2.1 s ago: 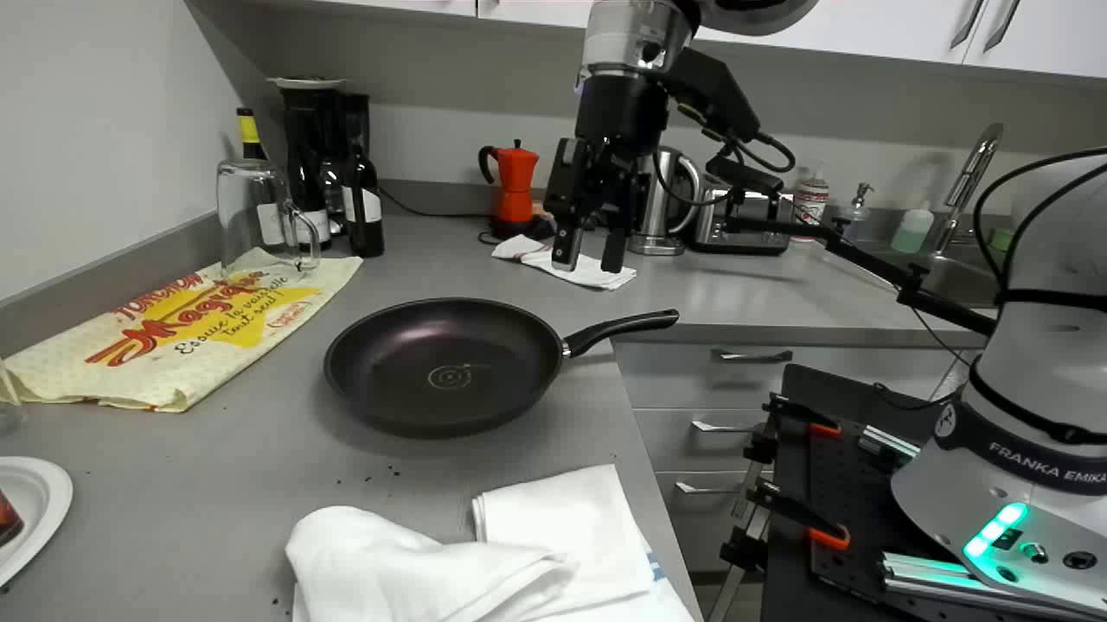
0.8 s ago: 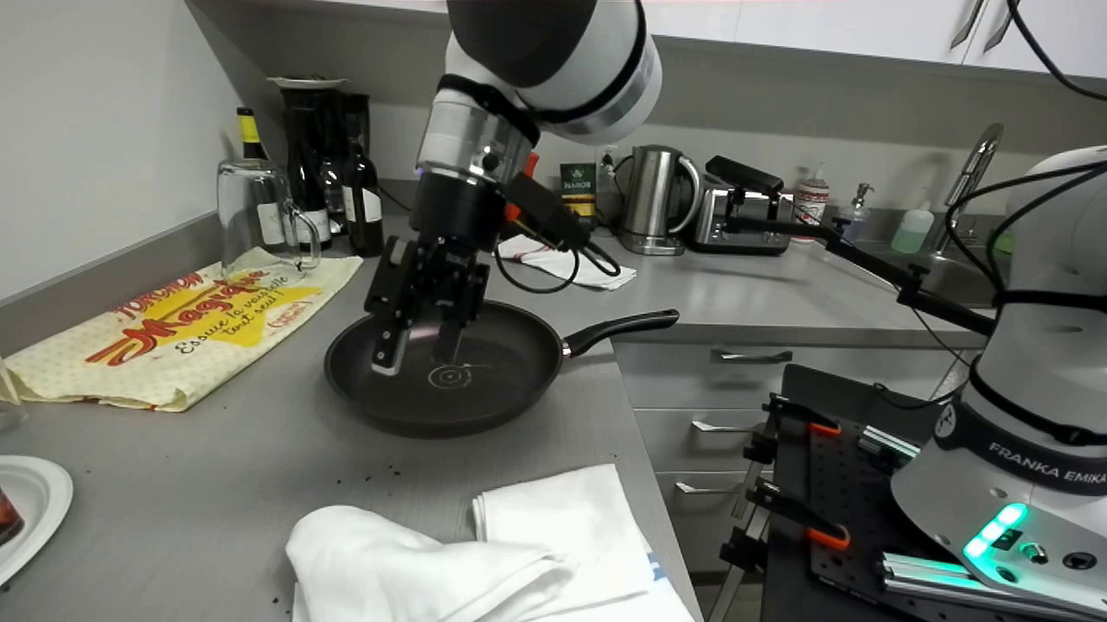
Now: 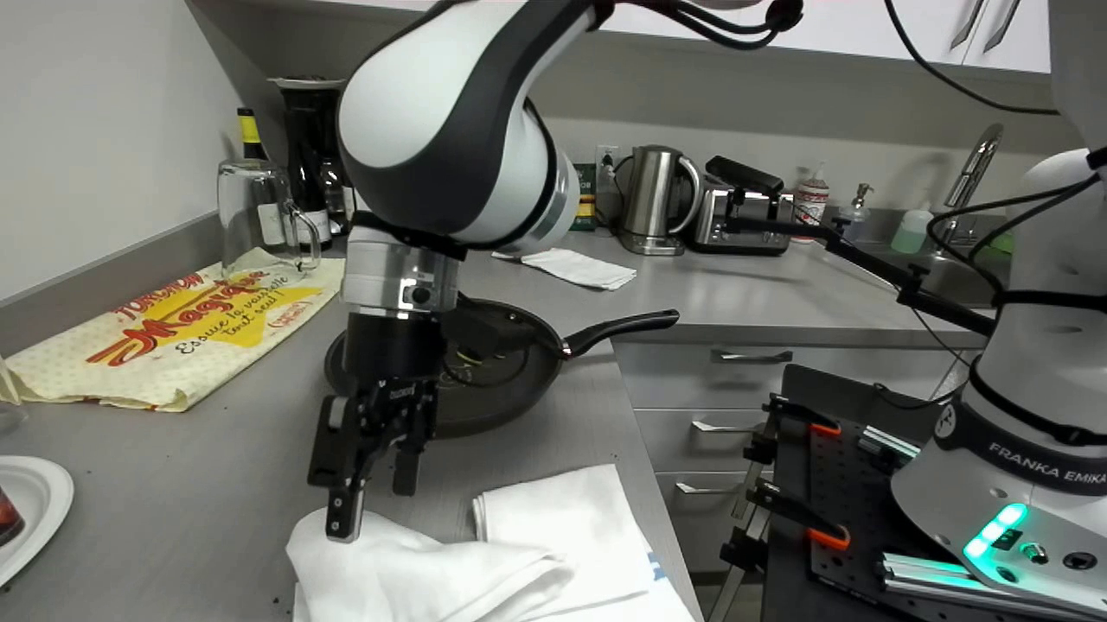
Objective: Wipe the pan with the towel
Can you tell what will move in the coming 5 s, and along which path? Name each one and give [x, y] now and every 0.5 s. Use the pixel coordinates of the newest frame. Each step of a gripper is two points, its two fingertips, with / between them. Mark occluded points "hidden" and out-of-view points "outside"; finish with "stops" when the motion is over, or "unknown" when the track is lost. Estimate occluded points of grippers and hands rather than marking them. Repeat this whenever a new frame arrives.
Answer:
crumpled white towel: [420, 579] [420, 579] [422, 579] [426, 573] [453, 484] [480, 395] [503, 339] [512, 330] [506, 321] [500, 318] [494, 318]
gripper: [403, 495]/[347, 539] [414, 540]/[356, 596] [419, 572]/[376, 616] [411, 567]/[401, 576] [371, 416]/[361, 420] [435, 321]/[430, 325] [501, 332]/[498, 339] [500, 310]/[497, 317] [498, 293]/[494, 299] [489, 316]/[485, 323] [484, 314]/[481, 321]

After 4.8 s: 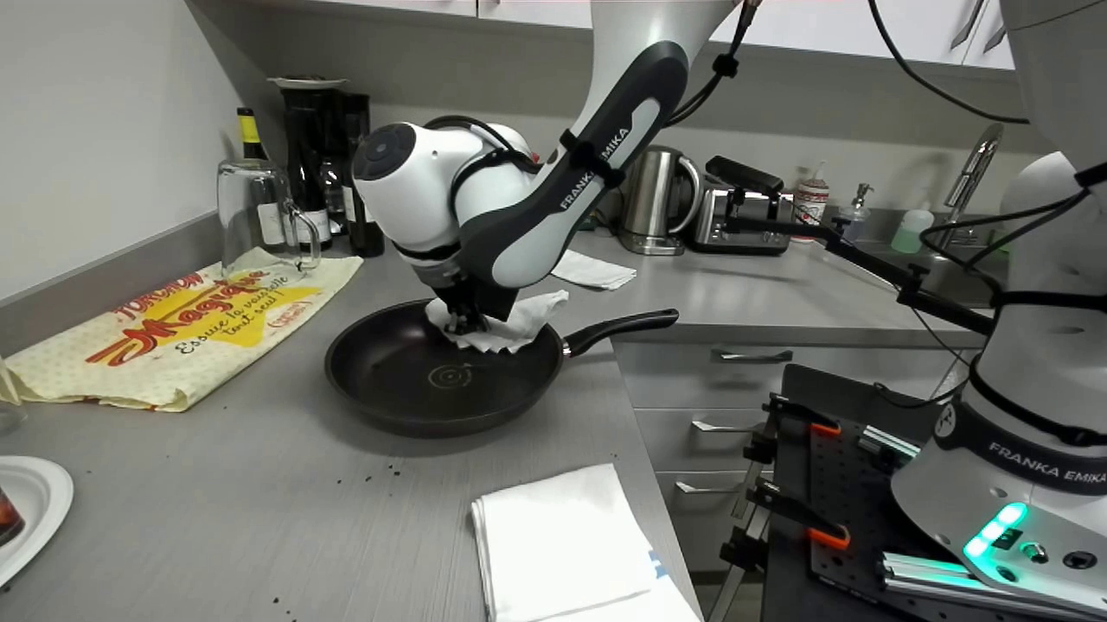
crumpled white towel: [495, 321] [493, 315] [495, 321] [470, 358] [450, 373] [445, 376] [432, 387] [421, 437] [413, 501] [412, 558] [407, 570]
gripper: [485, 318]/[482, 326] [486, 310]/[483, 316] [487, 324]/[483, 330] [465, 355]/[459, 361] [435, 395]/[427, 400] [431, 400]/[422, 403] [412, 408]/[402, 410] [373, 380]/[361, 381] [358, 433]/[345, 439] [410, 565]/[403, 580] [390, 550]/[378, 580]

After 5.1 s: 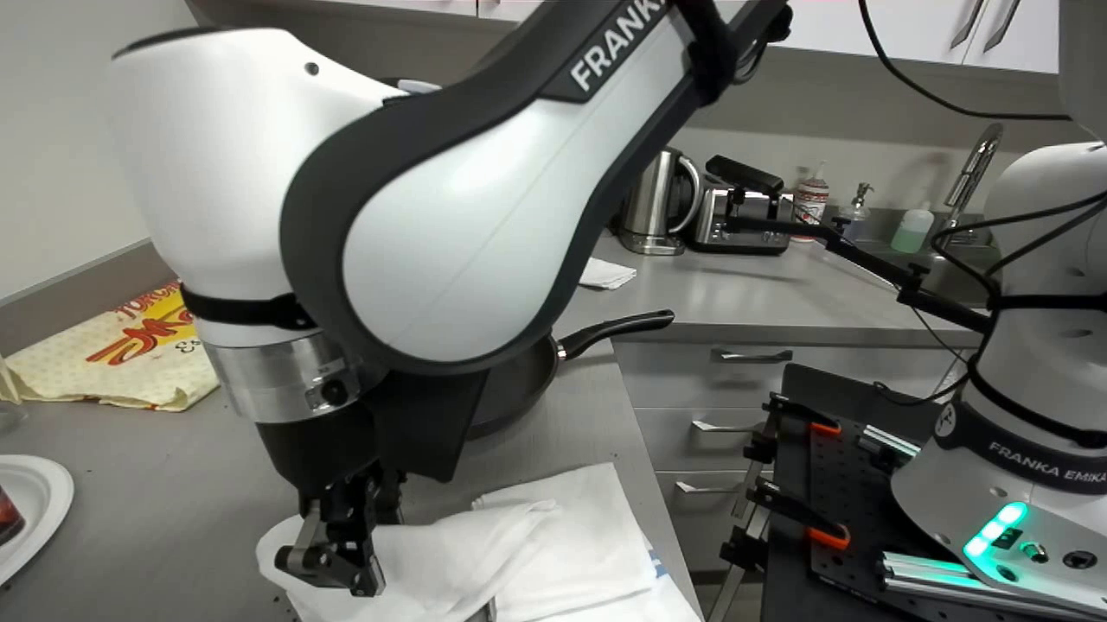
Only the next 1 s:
gripper: [390, 540]/[371, 585] [391, 487]/[329, 575] [474, 355]/[443, 390]

